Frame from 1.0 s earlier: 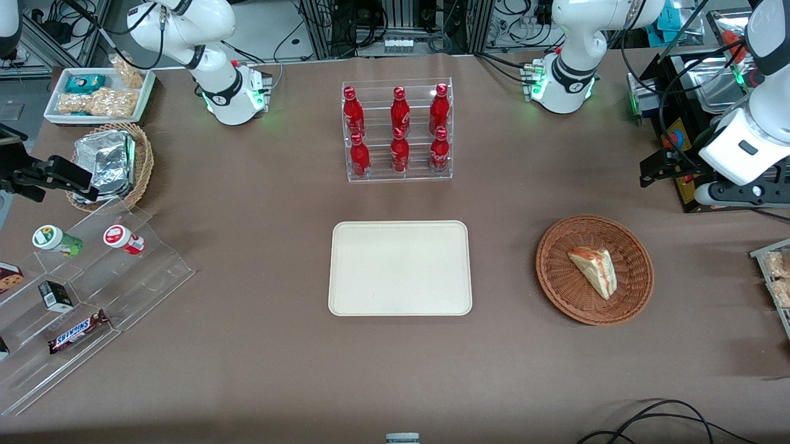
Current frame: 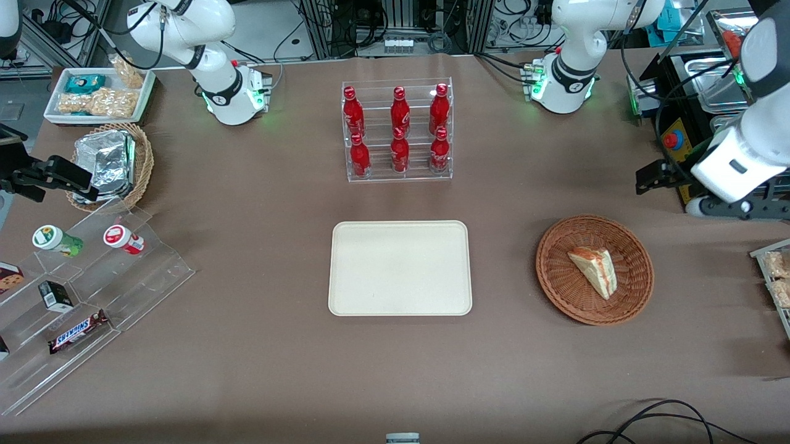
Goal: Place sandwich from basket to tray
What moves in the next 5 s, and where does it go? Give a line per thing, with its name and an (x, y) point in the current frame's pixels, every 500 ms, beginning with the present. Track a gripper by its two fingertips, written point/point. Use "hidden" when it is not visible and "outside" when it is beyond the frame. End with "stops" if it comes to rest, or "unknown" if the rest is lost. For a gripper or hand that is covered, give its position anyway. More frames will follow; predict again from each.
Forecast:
triangular sandwich: (595, 270) (595, 270) (595, 270) (588, 271) (551, 275) (514, 279) (465, 280) (418, 275) (403, 274) stops
gripper: (638, 191)/(686, 193) (607, 229)/(647, 228) (591, 255)/(620, 239) (587, 270)/(604, 252) (597, 264)/(603, 258) (552, 262)/(559, 258) (462, 268)/(467, 267) (416, 263)/(421, 262) (400, 262)/(405, 262) (386, 267)/(414, 263) (429, 248)/(468, 237)

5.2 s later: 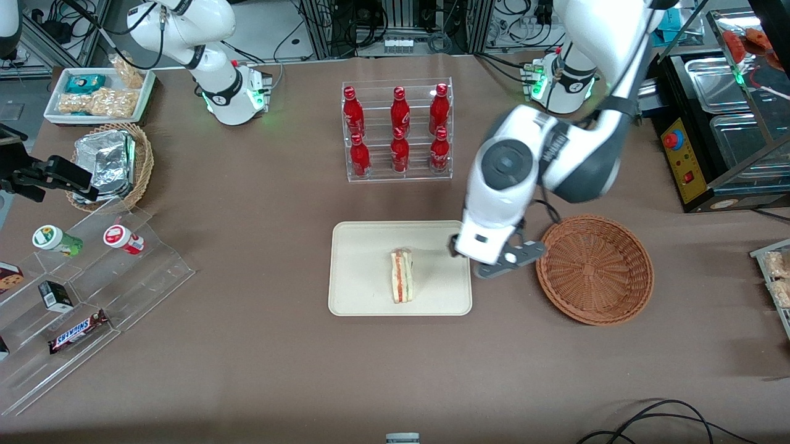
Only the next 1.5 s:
gripper: (466, 254)/(504, 239) (533, 244)/(572, 229) (599, 211)/(643, 205) (628, 208)/(676, 210)

